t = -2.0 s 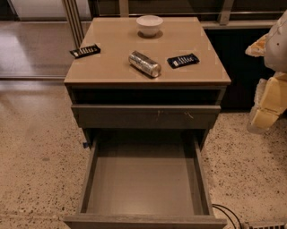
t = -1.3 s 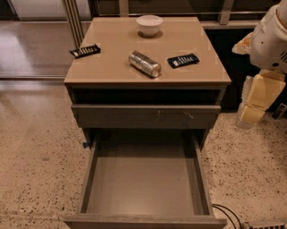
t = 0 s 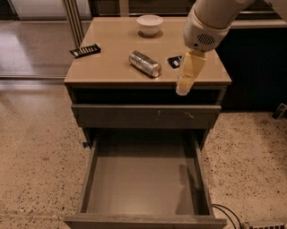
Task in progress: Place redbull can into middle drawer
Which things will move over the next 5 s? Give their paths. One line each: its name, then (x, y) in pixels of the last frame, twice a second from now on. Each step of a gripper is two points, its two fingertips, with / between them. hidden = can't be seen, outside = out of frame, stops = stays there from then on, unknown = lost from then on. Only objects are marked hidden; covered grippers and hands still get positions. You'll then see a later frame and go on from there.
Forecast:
silver redbull can: (145, 64) (145, 64) (145, 64) (145, 64) (145, 64) (145, 64) (145, 64) (145, 65) (145, 65) (148, 64) (153, 61)
robot gripper: (181, 93)/(185, 34) (169, 89)/(175, 35) (161, 88)/(169, 37) (153, 85)/(161, 37) (144, 81)/(152, 37) (138, 79)/(146, 39) (135, 80)/(143, 40) (136, 77)/(142, 49) (136, 74)/(140, 58) (139, 72)/(143, 55) (144, 68)/(148, 50)

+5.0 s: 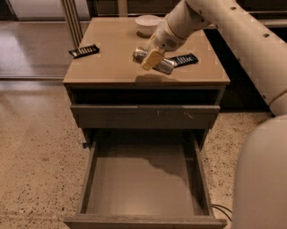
silver redbull can: (153, 61) (148, 76) (145, 86) (142, 94) (141, 112) (140, 133) (140, 150) (138, 158) (136, 167) (134, 175) (132, 180)
robot gripper: (144, 68)/(148, 50) (138, 84)/(140, 65) (134, 95)/(135, 74) (131, 103)/(132, 81) (129, 120)/(131, 100) (129, 141)/(131, 121) (129, 157)/(131, 139) (128, 165)/(130, 146) (126, 174)/(128, 155) (124, 182)/(127, 164) (123, 188)/(125, 170)

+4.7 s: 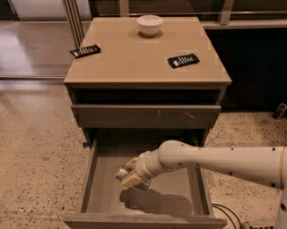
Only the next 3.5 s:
silver redbull can: (133, 178) (131, 182) (132, 185) (134, 188) (136, 191) (136, 191) (137, 190) (138, 188)
robot gripper: (123, 185)/(126, 167) (122, 189)/(125, 171) (123, 192)/(126, 175) (125, 194)/(129, 178) (127, 198)/(131, 182) (127, 198)/(131, 182) (127, 196)/(132, 180) (127, 195)/(133, 178)

